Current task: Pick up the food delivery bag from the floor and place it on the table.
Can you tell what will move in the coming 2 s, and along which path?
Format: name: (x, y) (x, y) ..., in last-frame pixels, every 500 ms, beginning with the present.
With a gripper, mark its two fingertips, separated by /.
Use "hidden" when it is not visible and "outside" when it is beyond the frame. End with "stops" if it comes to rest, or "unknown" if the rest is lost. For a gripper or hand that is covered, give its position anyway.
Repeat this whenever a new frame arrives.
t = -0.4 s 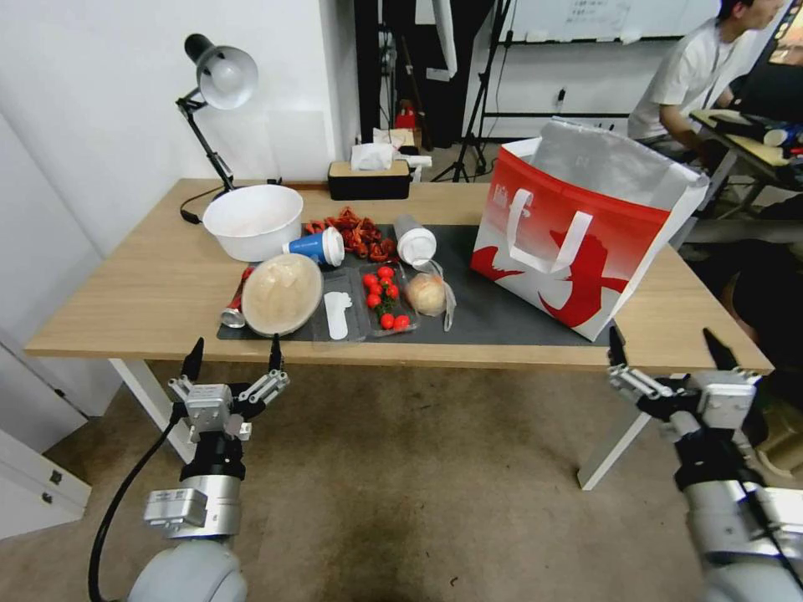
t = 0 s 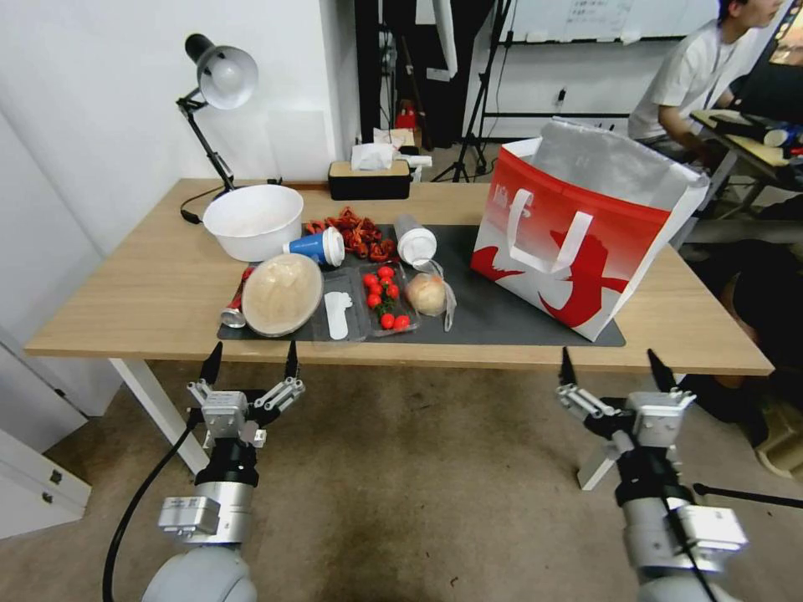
robot's left gripper: (225, 343)/(295, 341) (234, 352)/(302, 352) (238, 359)/(305, 359) stops
robot's right gripper: (646, 352)/(564, 350) (582, 366)/(507, 369) (568, 368)/(494, 374) stops

